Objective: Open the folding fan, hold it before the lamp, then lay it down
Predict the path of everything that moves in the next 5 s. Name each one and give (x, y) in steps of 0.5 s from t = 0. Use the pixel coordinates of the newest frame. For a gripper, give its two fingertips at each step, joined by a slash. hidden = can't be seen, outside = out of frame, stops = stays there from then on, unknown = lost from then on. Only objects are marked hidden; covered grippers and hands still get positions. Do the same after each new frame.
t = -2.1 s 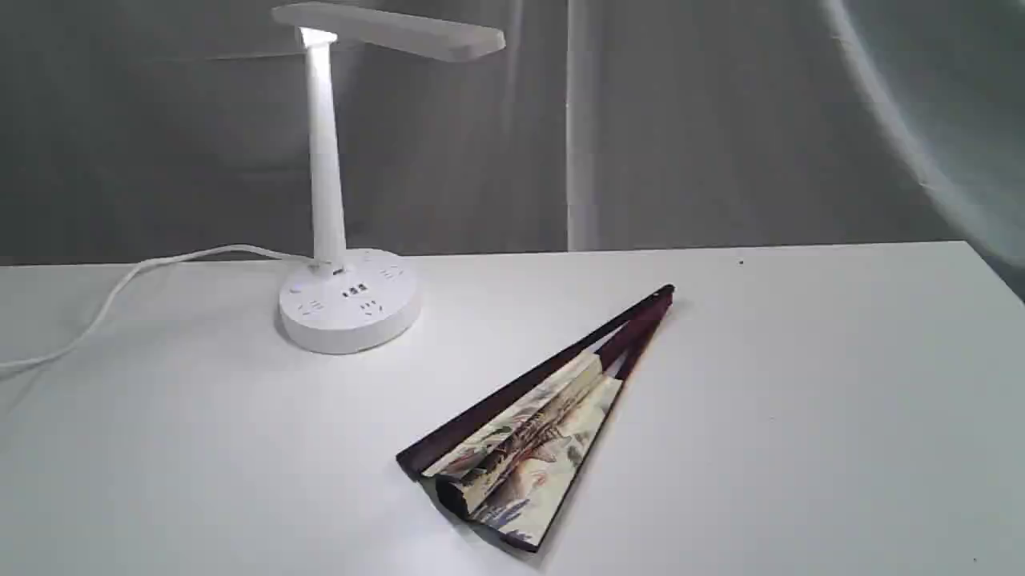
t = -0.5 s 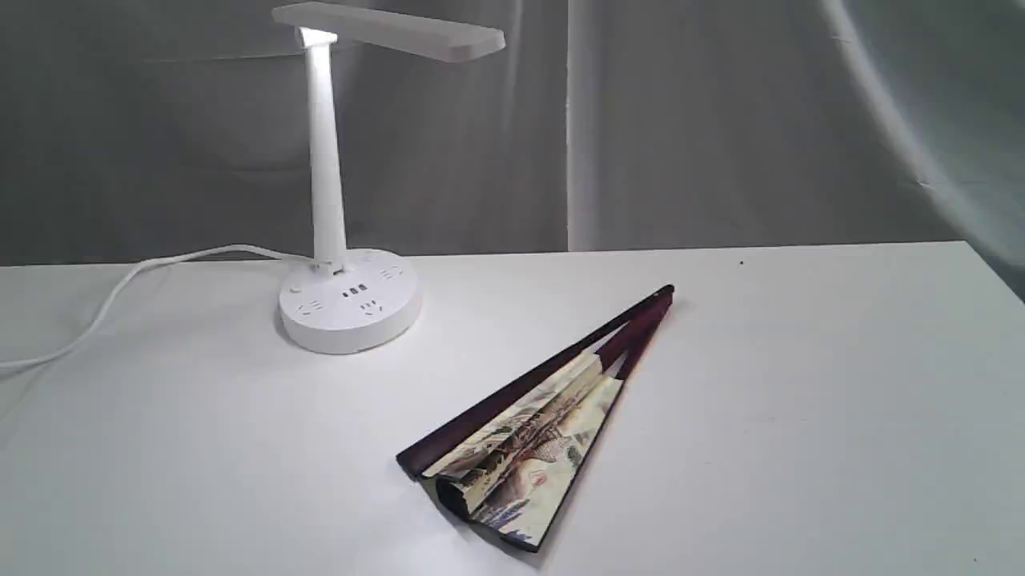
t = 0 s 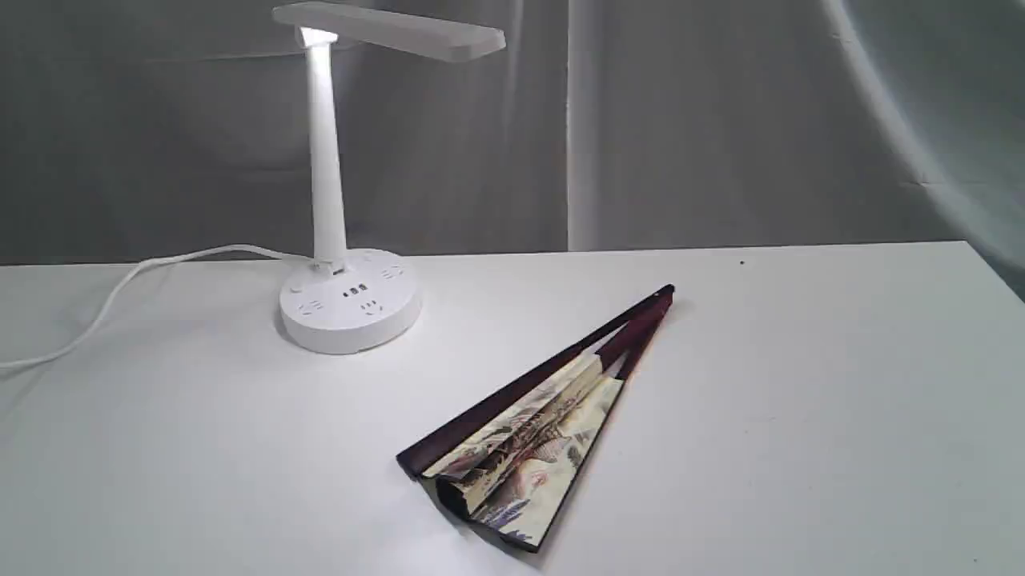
robot's left gripper: outside outside outside (10, 431)/(54, 427) (154, 448)/(203, 447) (267, 425)/(310, 429) (366, 396)/(406, 405) (438, 395)/(492, 411) (452, 434)/(501, 453) (480, 435)/(538, 463) (486, 452)/(542, 483)
robot's right gripper: outside outside outside (982, 390)/outside (956, 431)/(1009, 436) stops

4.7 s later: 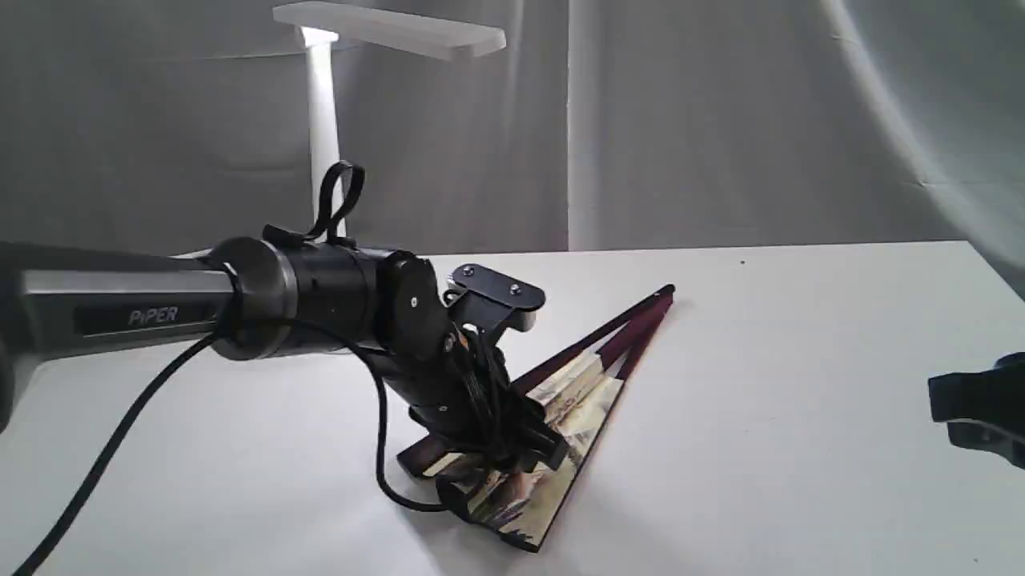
painted folding fan: (530, 432) (533, 435) (570, 450) (587, 477) (596, 484) (597, 482) (599, 478) (601, 473) (599, 458) (601, 451) (602, 446)
robot's left gripper: (489, 435)/(545, 464) (482, 455)/(527, 500) (496, 466)/(509, 508) (501, 465)/(488, 517) (495, 422)/(480, 491) (498, 393)/(525, 462) (440, 455)/(511, 485) (446, 481)/(523, 492) (464, 432)/(535, 431) (453, 424)/(525, 425) (385, 462)/(463, 481)
robot's right gripper: (952, 427)/(1005, 432) (952, 427)/(1005, 432) (952, 424)/(1005, 429) (950, 421)/(1003, 427) (933, 423)/(984, 428) (918, 439)/(969, 441) (917, 445)/(968, 447) (915, 444)/(966, 446) (910, 441)/(960, 445) (910, 441)/(960, 445) (845, 422)/(915, 430)

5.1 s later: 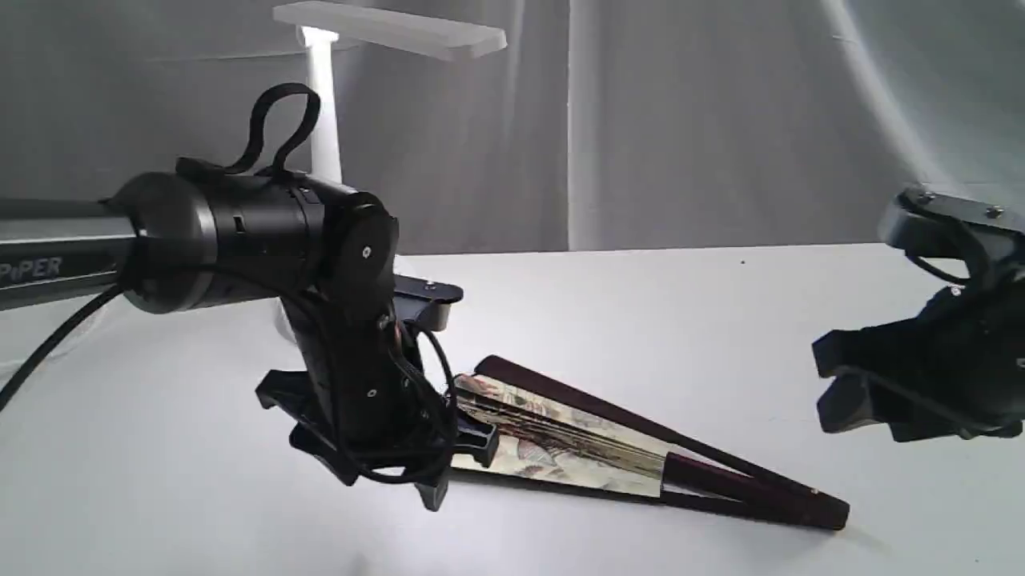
painted folding fan: (602, 446) (602, 446) (602, 446) (602, 446) (595, 449) (570, 455) (559, 461) (570, 466) (569, 470) (551, 467) (549, 452)
robot's left gripper: (373, 476)/(451, 497) (283, 494)/(365, 508) (189, 523)/(275, 534) (186, 532)/(271, 536) (233, 513)/(313, 512) (235, 512)/(315, 511) (236, 512)/(316, 511) (236, 512)/(316, 511) (237, 511)/(316, 510) (237, 510)/(316, 509) (259, 505)/(336, 503)
robot's right gripper: (831, 420)/(901, 429) (731, 387)/(785, 400) (667, 388)/(709, 407) (651, 412)/(689, 432) (617, 426)/(654, 444) (608, 432)/(645, 457) (601, 445)/(637, 474) (611, 429)/(650, 455) (578, 443)/(618, 466) (595, 471)/(609, 477) (579, 477)/(586, 481)

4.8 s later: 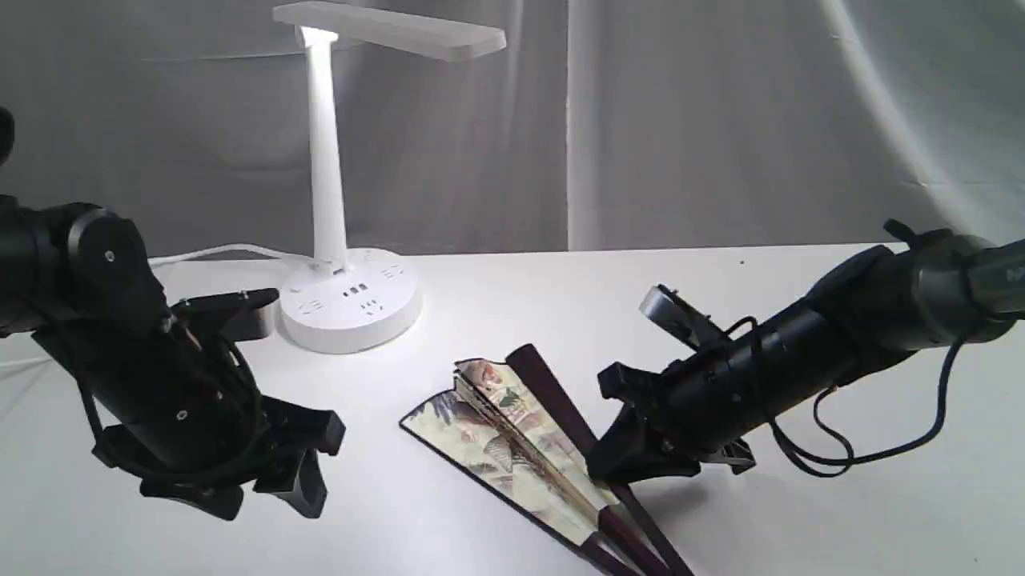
painted folding fan: (540, 464) (564, 433) (588, 402) (612, 379) (636, 384) (660, 389) (660, 381) stops
robot's left gripper: (246, 509)/(325, 506) (261, 505)/(337, 503) (288, 499)/(351, 495) (310, 497)/(355, 494) (399, 455)/(442, 464) (416, 315)/(437, 319) (450, 248)/(457, 249) (447, 243)/(454, 242) (481, 293)/(486, 290) (525, 350)/(536, 340) (536, 398)/(545, 352)
robot's right gripper: (590, 477)/(601, 483) (573, 445)/(579, 448) (579, 360)/(583, 365) (644, 357)/(648, 363) (695, 374)/(699, 380) (695, 371)/(698, 377) (693, 363)/(696, 369) stops

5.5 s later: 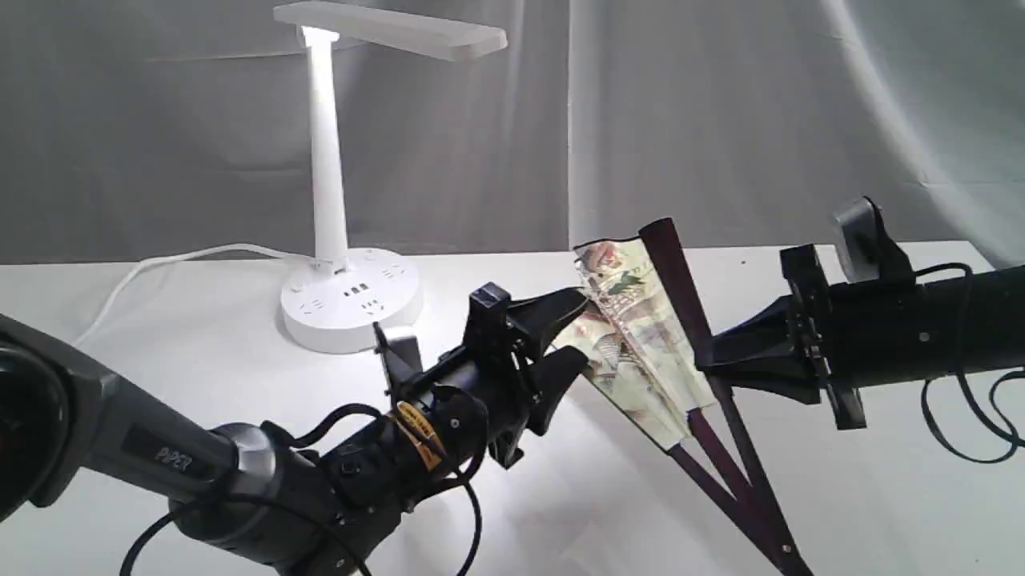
painted folding fan: (660, 379) (660, 378) (661, 379) (653, 381) (639, 384) (647, 387) (659, 390) stops
robot's left gripper: (583, 363)/(580, 305) (592, 381)/(595, 321) (606, 404)/(611, 343) (574, 383)/(574, 321) (582, 362)/(578, 325) (584, 334)/(584, 331) (596, 341)/(596, 338) stops
robot's right gripper: (693, 363)/(696, 369) (693, 363)/(696, 369) (693, 362)/(696, 368) (693, 362)/(696, 368) (673, 369)/(676, 375) (673, 367)/(675, 373) (661, 320)/(677, 361) (668, 288)/(678, 321) (668, 293)/(678, 323) (650, 312)/(662, 339) (658, 329)/(661, 335)

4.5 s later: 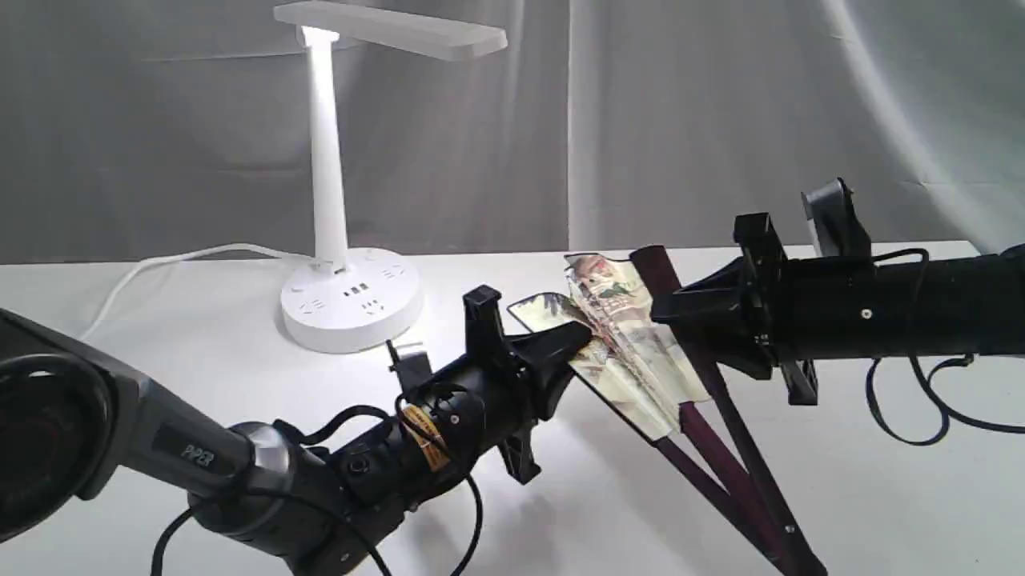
painted folding fan: (658, 394) (656, 390) (650, 364) (640, 318) (622, 314) (600, 300) (589, 276) (595, 258) (600, 247) (583, 257) (575, 262)
robot's left gripper: (590, 339)/(590, 337) (593, 342)/(592, 339) (575, 328)/(574, 326) (552, 270)/(551, 267) (521, 278)/(520, 275) (455, 294)/(454, 291) (415, 288)/(415, 285) (376, 269)/(375, 266) (366, 286)/(366, 283) (347, 317)/(346, 314) (339, 348)/(338, 345)
robot's right gripper: (649, 309)/(661, 337) (658, 328)/(661, 334) (660, 301)/(662, 307) (664, 266)/(666, 272) (668, 262)/(669, 268) (675, 263)/(677, 269) (764, 237)/(765, 245) (805, 229)/(805, 237) (845, 225)/(845, 233) stops

